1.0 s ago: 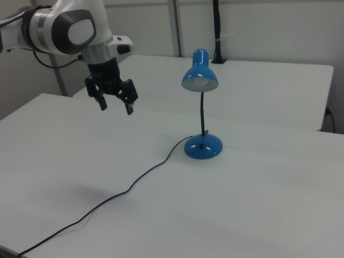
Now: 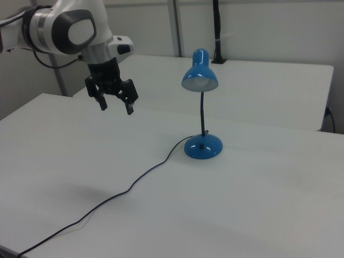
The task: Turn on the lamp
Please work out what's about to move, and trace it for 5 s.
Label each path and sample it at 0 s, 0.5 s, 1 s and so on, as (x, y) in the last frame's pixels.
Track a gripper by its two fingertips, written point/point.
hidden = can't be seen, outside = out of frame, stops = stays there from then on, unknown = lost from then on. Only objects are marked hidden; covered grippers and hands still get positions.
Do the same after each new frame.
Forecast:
gripper: (130, 113)/(107, 109) (139, 113)/(112, 113) (167, 121)/(141, 123) (184, 140)/(177, 140) (192, 138)/(192, 138) (201, 143)/(201, 143) (203, 140)/(203, 140) (205, 140)/(205, 140) (205, 139)/(205, 139) (206, 139)/(205, 139) (204, 142)/(204, 142)

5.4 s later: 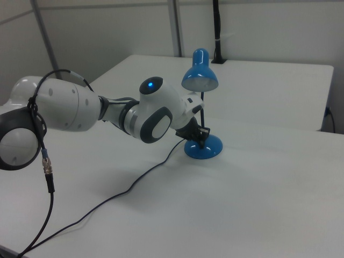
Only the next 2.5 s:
gripper: (203, 144)/(203, 144) (203, 144)/(203, 144) (202, 144)/(202, 144) (201, 144)/(201, 144) (191, 152)/(190, 152) (157, 143)/(142, 140)

